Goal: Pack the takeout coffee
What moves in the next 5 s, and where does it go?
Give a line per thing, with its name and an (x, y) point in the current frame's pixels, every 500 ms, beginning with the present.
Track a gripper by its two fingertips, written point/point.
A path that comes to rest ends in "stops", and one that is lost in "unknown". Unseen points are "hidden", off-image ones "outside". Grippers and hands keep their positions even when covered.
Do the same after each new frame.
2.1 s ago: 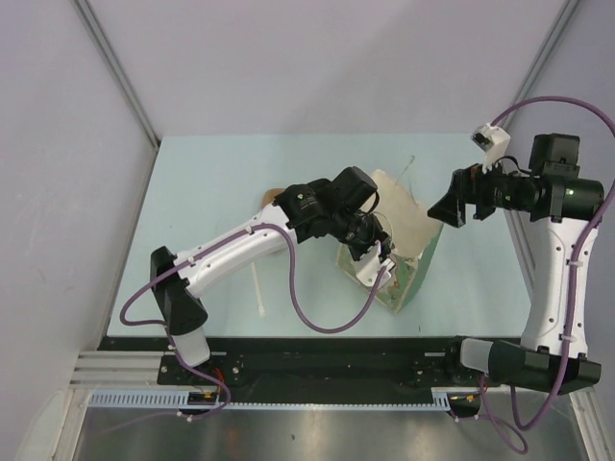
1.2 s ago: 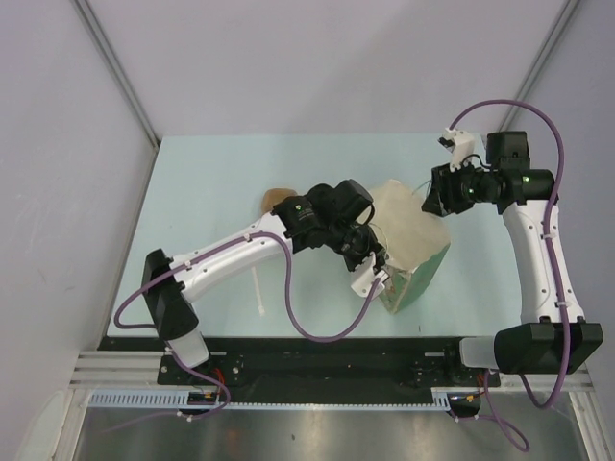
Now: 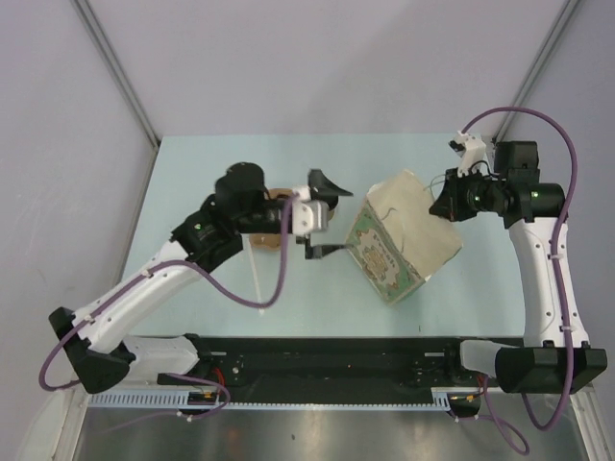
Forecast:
green paper bag: (404, 236) (413, 245) (411, 249) (386, 257) (381, 257) (389, 259) (394, 259) (395, 259) (395, 260) stops
brown cardboard cup carrier: (275, 219) (275, 219) (275, 219) (275, 219) (275, 219) (275, 221) (275, 223) (270, 216) (263, 206) (262, 213) (264, 214)
robot's left gripper: (353, 197)/(354, 244) (294, 166)/(314, 189) (282, 161)/(291, 180) (282, 178)/(285, 191) (278, 184)/(279, 195) (277, 192)/(278, 196) (276, 196)/(276, 196) (268, 184)/(268, 184) (250, 167)/(250, 167) (250, 178)/(250, 178) (252, 179)/(252, 179)
robot's right gripper: (432, 209)/(432, 209) (434, 222)/(434, 222) (434, 223)/(434, 223) (414, 234)/(414, 234) (411, 235)/(411, 235) (408, 230)/(416, 237) (417, 217)/(436, 232) (438, 178)/(460, 165) (398, 171)/(405, 144) (383, 192)/(382, 168) (387, 204)/(384, 182)

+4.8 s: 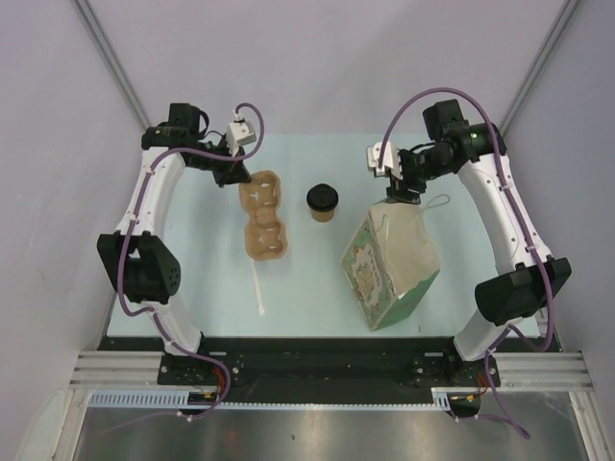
green paper bag: (390, 263) (393, 263) (393, 260) (388, 258) (376, 255) (373, 256) (368, 256) (361, 254) (355, 251) (348, 250) (344, 253)
brown cardboard cup carrier: (263, 215) (265, 212) (269, 202) (276, 181) (300, 167) (350, 185) (378, 206) (375, 219) (362, 233) (348, 256) (339, 269)
robot's left gripper: (252, 180)/(252, 180) (252, 180)/(252, 180) (253, 166)/(253, 166) (250, 141)/(250, 141) (274, 123)/(274, 123) (332, 109)/(332, 109) (364, 163)/(364, 163) (365, 184)/(365, 184) (353, 205)/(353, 205) (353, 226)/(353, 226) (345, 236)/(345, 236)
robot's right gripper: (387, 201)/(384, 178) (385, 209)/(382, 194) (377, 197)/(377, 197) (386, 200)/(386, 200) (392, 201)/(392, 201) (390, 201)/(390, 201) (386, 203)/(386, 203) (380, 202)/(380, 202) (379, 203)/(379, 203) (365, 210)/(365, 210) (363, 211)/(363, 211)

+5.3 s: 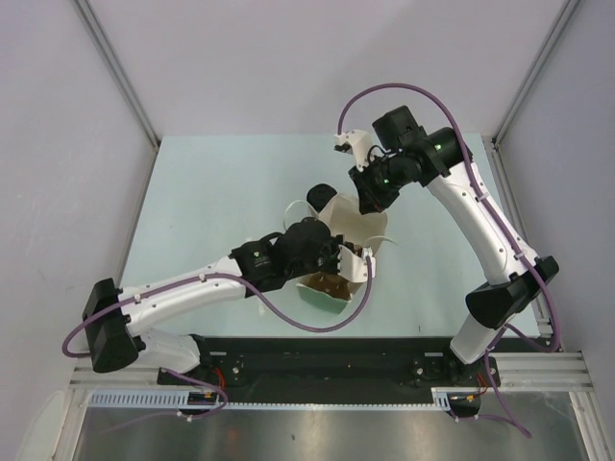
green paper bag: (341, 253) (334, 250) (323, 262) (339, 283) (337, 276) (344, 261) (345, 263) (345, 263) (349, 266) (369, 268) (390, 260)
brown cardboard cup carrier: (336, 271) (330, 265) (328, 256) hidden (338, 264) (343, 273) (343, 276) (343, 275) (349, 272) (370, 270) (387, 266)
robot's left gripper: (341, 242)/(341, 242) (338, 235)/(339, 237) (344, 219)/(346, 239) (353, 216)/(356, 246) (350, 225)/(351, 252) (348, 236)/(345, 260) (349, 240)/(340, 266) (355, 219)/(348, 257) (324, 167)/(339, 217) (292, 140)/(321, 167) (308, 166)/(334, 183)
robot's right gripper: (361, 211)/(361, 211) (359, 212)/(359, 212) (359, 213)/(359, 213) (369, 216)/(369, 216) (371, 215)/(371, 215) (371, 215)/(371, 215) (371, 216)/(371, 216) (371, 216)/(371, 216) (381, 222)/(381, 222) (411, 228)/(411, 228) (426, 219)/(426, 219)

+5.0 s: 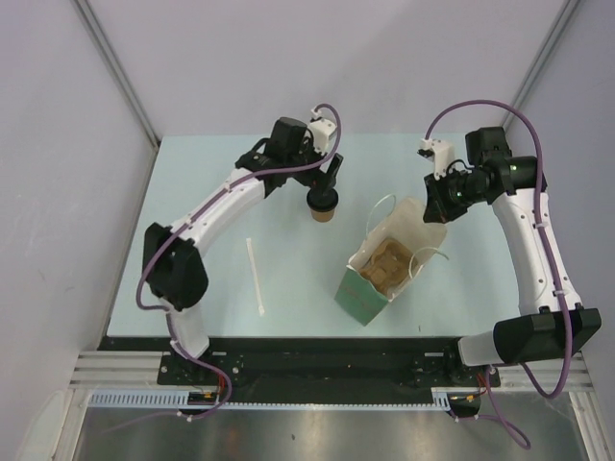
green paper bag: (390, 260) (389, 260) (389, 260) (387, 260) (386, 260) (386, 260) (386, 260) (386, 260) (386, 260) (385, 257) (380, 252)
brown cardboard cup carrier: (387, 266) (387, 266) (387, 266) (387, 265) (386, 264) (386, 264) (386, 264) (387, 264) (387, 264) (385, 260) (377, 254)
coffee cup with black lid: (323, 203) (323, 203) (323, 203) (323, 203) (323, 203) (323, 203) (323, 203) (323, 203) (319, 201) (312, 173) (328, 135)
robot's left gripper: (309, 166)/(334, 183) (314, 179)/(338, 195) (313, 187)/(337, 202) (312, 187)/(335, 202) (312, 187)/(336, 202) (313, 187)/(336, 203) (310, 189)/(333, 205) (312, 192)/(335, 206) (311, 193)/(331, 204) (298, 162)/(318, 174) (320, 112)/(335, 147)
robot's right gripper: (426, 219)/(426, 219) (424, 219)/(424, 219) (424, 219)/(424, 219) (424, 219)/(424, 219) (422, 219)/(422, 219) (422, 218)/(422, 218) (422, 218)/(422, 218) (422, 218)/(422, 218) (420, 218)/(420, 218) (410, 216)/(410, 216) (405, 209)/(405, 209)

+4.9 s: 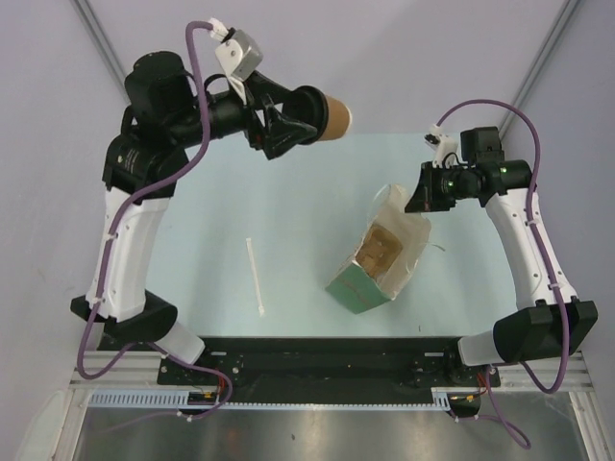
green paper bag: (381, 252) (376, 253) (368, 255) (345, 264) (342, 273) (341, 272) (342, 272) (333, 256) (340, 266) (328, 265) (322, 273)
brown cardboard cup carrier: (378, 253) (373, 257) (369, 258) hidden hidden hidden hidden (335, 263) (341, 259) (340, 269) (336, 274)
coffee cup with black lid: (320, 116) (354, 194) (365, 239) (338, 221) (326, 237) (322, 242) (322, 240) (325, 236) (324, 260) (324, 263) (328, 269)
robot's left gripper: (298, 98)/(317, 129) (380, 194)/(387, 228) (358, 217)/(368, 245) (335, 205)/(345, 233) (324, 224)/(331, 254) (319, 226)/(328, 255) (316, 223)/(328, 252) (314, 217)/(331, 241) (313, 250)/(327, 276) (318, 242)/(329, 275) (326, 255)/(326, 289)
robot's right gripper: (406, 209)/(406, 209) (402, 208)/(402, 208) (398, 217)/(398, 217) (386, 237)/(401, 237) (359, 231)/(376, 220) (362, 233)/(378, 218) (354, 239)/(363, 226) (352, 227)/(352, 227) (351, 233)/(351, 233) (348, 238)/(348, 238) (341, 248)/(341, 248)

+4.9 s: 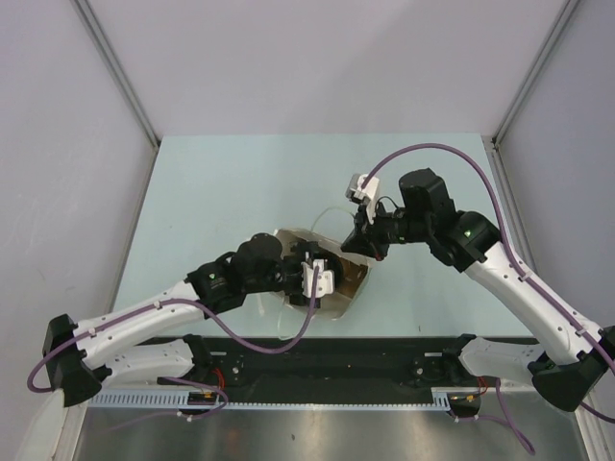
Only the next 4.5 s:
green paper bag: (322, 273) (319, 277) (316, 277) (313, 277) (308, 278) (304, 284) (303, 286) (304, 282) (311, 261) (314, 252)
brown cardboard cup carrier: (336, 274) (330, 276) (326, 276) (323, 276) (317, 277) (312, 281) (311, 283) (311, 280) (310, 268) (311, 261)
coffee cup with black lid: (328, 268) (329, 273) (329, 275) (328, 275) (326, 274) (321, 279) (320, 281) hidden hidden hidden
robot's left gripper: (325, 254)/(327, 289) (332, 258)/(325, 292) (338, 266)/(328, 296) (334, 266)/(326, 297) (330, 259)/(325, 291) (321, 263)/(318, 293) (321, 263)/(319, 294) (326, 261)/(322, 292) (329, 254)/(325, 283) (335, 250)/(330, 279)
robot's right gripper: (342, 247)/(342, 247) (339, 249)/(339, 249) (336, 251)/(336, 251) (332, 253)/(334, 245) (335, 251)/(335, 251) (329, 252)/(329, 252) (327, 254)/(327, 254) (328, 250)/(328, 250) (331, 233)/(331, 233) (332, 227)/(332, 227)

